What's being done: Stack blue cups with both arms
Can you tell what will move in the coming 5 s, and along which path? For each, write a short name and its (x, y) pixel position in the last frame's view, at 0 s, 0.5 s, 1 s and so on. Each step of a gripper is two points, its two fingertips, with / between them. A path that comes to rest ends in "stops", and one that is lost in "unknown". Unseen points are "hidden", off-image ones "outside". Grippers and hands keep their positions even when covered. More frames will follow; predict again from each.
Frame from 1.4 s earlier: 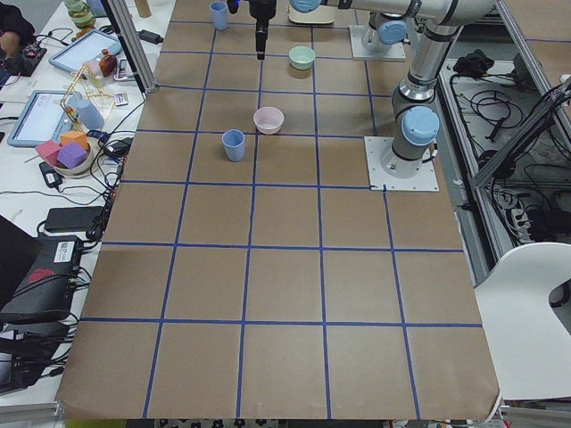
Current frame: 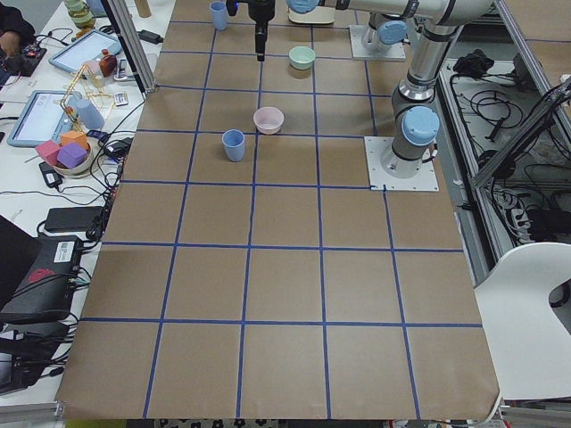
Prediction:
blue cup: (234, 145) (234, 145) (233, 144) (231, 142) (235, 130) (255, 92) (269, 78) (279, 81) stops
blue cup: (219, 15) (219, 15) (219, 15) (219, 15) (219, 15) (219, 15) (219, 15) (219, 16) (223, 14) (231, 14) (258, 31)
robot's left gripper: (261, 62)/(263, 44) (242, 97)/(244, 80) (233, 133)/(234, 117) (233, 139)/(233, 132) (229, 116)/(229, 115) (248, 73)/(248, 72) (276, 69)/(276, 69) (276, 69)/(275, 65) (266, 57)/(266, 42) (269, 51)/(269, 33) (272, 59)/(272, 41)
robot's right gripper: outside outside outside outside (227, 0)/outside (224, 5)/outside (223, 10)/outside (223, 12)/(223, 9) (220, 6)/(221, 6) (233, 4)/(233, 4) (263, 24)/(263, 24)

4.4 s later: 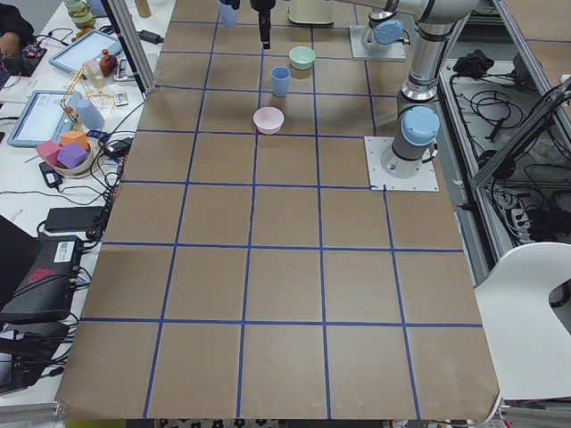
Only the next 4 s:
blue cup: (227, 12) (254, 28) (272, 44) (280, 58) (280, 61) (280, 65) (280, 68) stops
robot's left gripper: (267, 49)/(267, 31) (273, 59)/(273, 40) stops
robot's right gripper: (230, 5)/(230, 4) (258, 20)/(259, 20) (277, 43)/(278, 42) (283, 52)/(283, 51) (283, 55)/(283, 54) (278, 57)/(278, 54) (257, 26)/(259, 14) outside outside

